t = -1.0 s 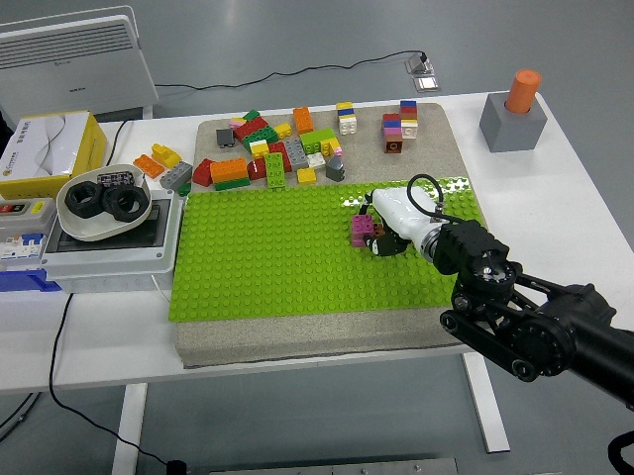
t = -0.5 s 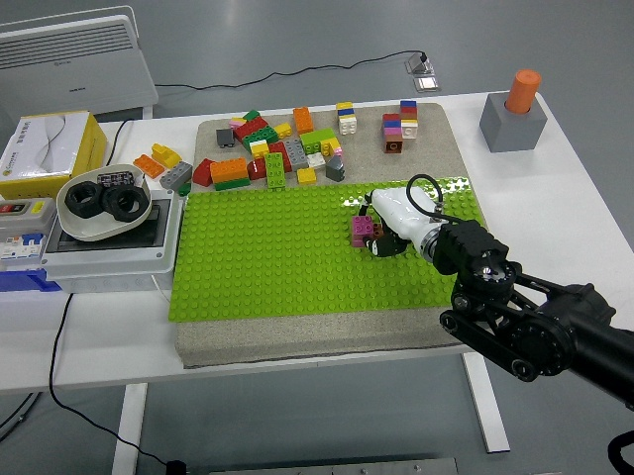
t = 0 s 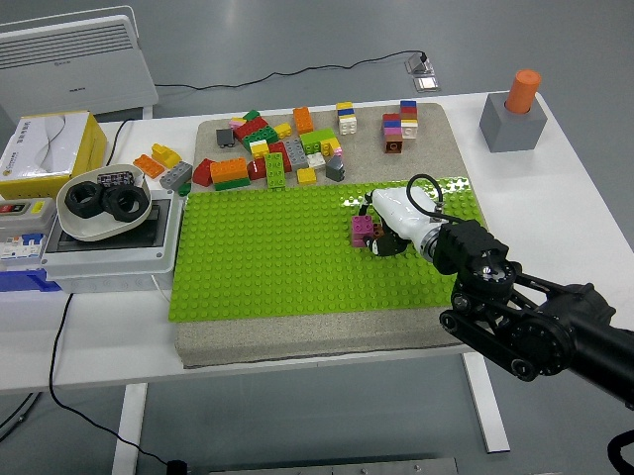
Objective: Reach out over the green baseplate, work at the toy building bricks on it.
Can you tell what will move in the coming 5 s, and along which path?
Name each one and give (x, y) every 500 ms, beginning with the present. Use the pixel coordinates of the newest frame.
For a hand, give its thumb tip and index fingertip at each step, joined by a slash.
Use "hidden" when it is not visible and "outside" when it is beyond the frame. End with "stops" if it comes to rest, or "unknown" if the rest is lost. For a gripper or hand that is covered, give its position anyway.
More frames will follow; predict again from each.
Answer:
white and black robot hand: (365, 237)/(361, 214) (367, 238)/(361, 213) (365, 233)/(364, 201) (365, 240)/(380, 198) (368, 236)/(368, 211) (364, 241)/(361, 220) (363, 243)/(361, 223) (365, 246)/(362, 227) (364, 248)/(362, 227) (359, 202)/(358, 178) (426, 194)/(427, 170)

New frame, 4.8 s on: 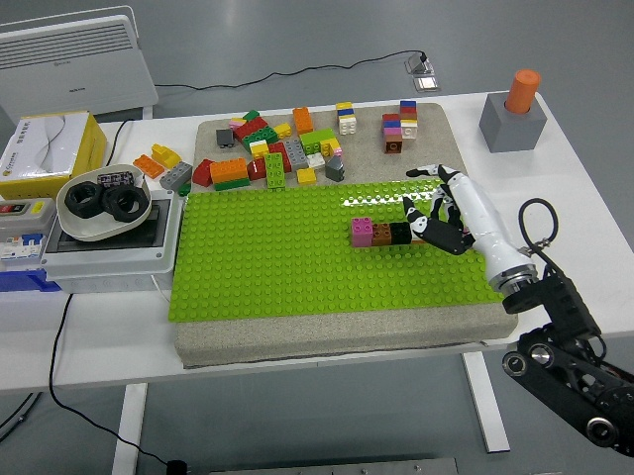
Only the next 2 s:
white and black robot hand: (406, 198)/(407, 173) (455, 188)/(458, 165) (460, 186)/(463, 165) (466, 188)/(471, 168) (448, 205)/(463, 170)

